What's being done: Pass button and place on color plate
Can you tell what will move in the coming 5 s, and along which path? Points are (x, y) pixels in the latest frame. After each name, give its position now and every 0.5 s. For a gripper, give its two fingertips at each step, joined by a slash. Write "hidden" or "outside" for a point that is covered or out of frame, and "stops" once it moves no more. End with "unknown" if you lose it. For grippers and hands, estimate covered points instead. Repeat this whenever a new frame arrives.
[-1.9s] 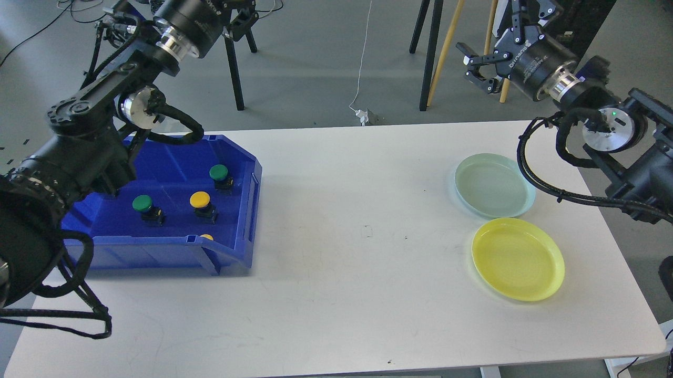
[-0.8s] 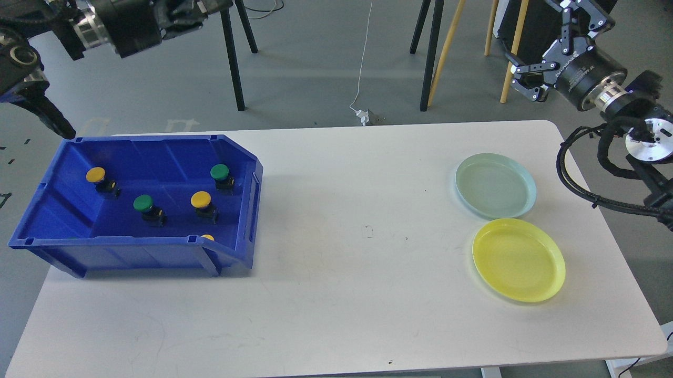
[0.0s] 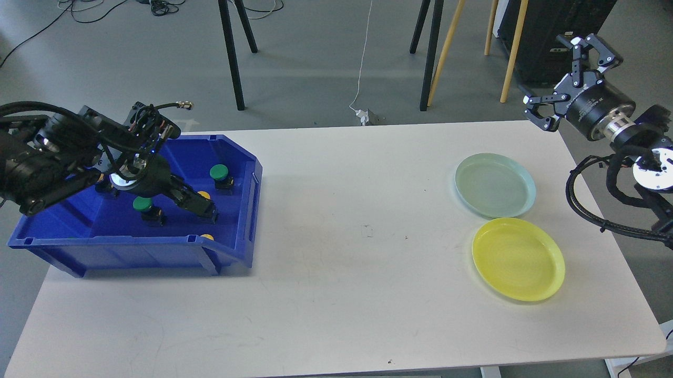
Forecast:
yellow push button: (204, 206) (204, 206) (204, 206) (204, 206) (192, 177) (297, 118) (385, 108) (394, 114) (398, 114) (401, 114) (487, 182)
robot's left gripper: (204, 203)/(175, 182) (205, 202)/(175, 182) (214, 210)/(187, 193) (206, 203)/(196, 196) (187, 186)/(186, 185) (264, 88)/(263, 88) (372, 104)/(372, 106) (379, 110)/(379, 112) (377, 109)/(376, 111) (358, 102)/(350, 135) (263, 28)/(268, 69)
robot's right gripper: (559, 38)/(522, 82) (558, 39)/(521, 84) (557, 50)/(521, 93) (556, 55)/(521, 98) (557, 59)/(522, 101) (557, 50)/(523, 97) (442, 97)/(429, 149) (407, 89)/(394, 141) (387, 110)/(386, 112) (397, 106)/(397, 107) (498, 165)/(497, 165)

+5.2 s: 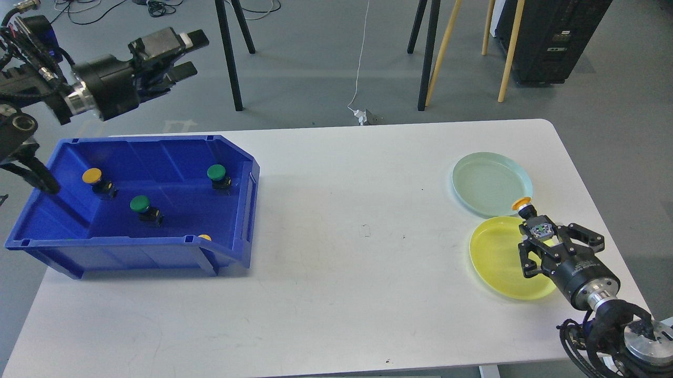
yellow push button: (533, 219) (514, 254) (507, 258) stops
green push button: (148, 210) (148, 210) (148, 210) (149, 211) (150, 213) (150, 214) (149, 212) (158, 199) (264, 129) (363, 68) (371, 86)
robot's left gripper: (206, 39)/(199, 70) (149, 171)/(112, 152) (165, 210)/(132, 191) (168, 219)/(134, 205) (164, 199)/(129, 185) (148, 203)/(112, 189) (147, 207)/(122, 198) (145, 198)/(143, 197) (221, 57)/(220, 58) (347, 78)/(347, 80) (356, 95)/(355, 98)
robot's right gripper: (532, 214)/(531, 214) (556, 234)/(509, 242) (661, 79)/(594, 100) (667, 74)/(598, 97) (661, 87)/(594, 109) (657, 96)/(591, 116) (656, 97)/(591, 118) (655, 104)/(590, 125) (593, 84)/(550, 128) (422, 65)/(416, 113) (393, 61)/(387, 104)

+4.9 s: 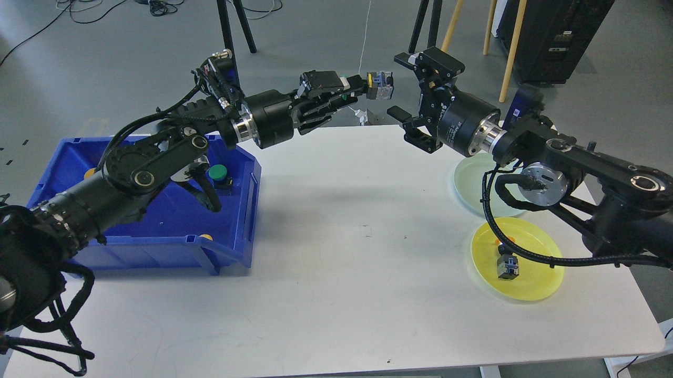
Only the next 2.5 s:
green push button: (371, 86) (372, 87) (372, 85) (426, 129) (480, 174) (496, 186)
robot's left gripper: (355, 95)/(354, 97) (357, 94)/(356, 97) (358, 90)/(352, 104) (334, 62)/(328, 92) outside/(204, 24) outside/(170, 1)
robot's right gripper: (395, 60)/(389, 105) (380, 70)/(376, 95) (370, 77)/(370, 78) (411, 74)/(411, 75) (503, 189)/(495, 197) (517, 130)/(486, 161)

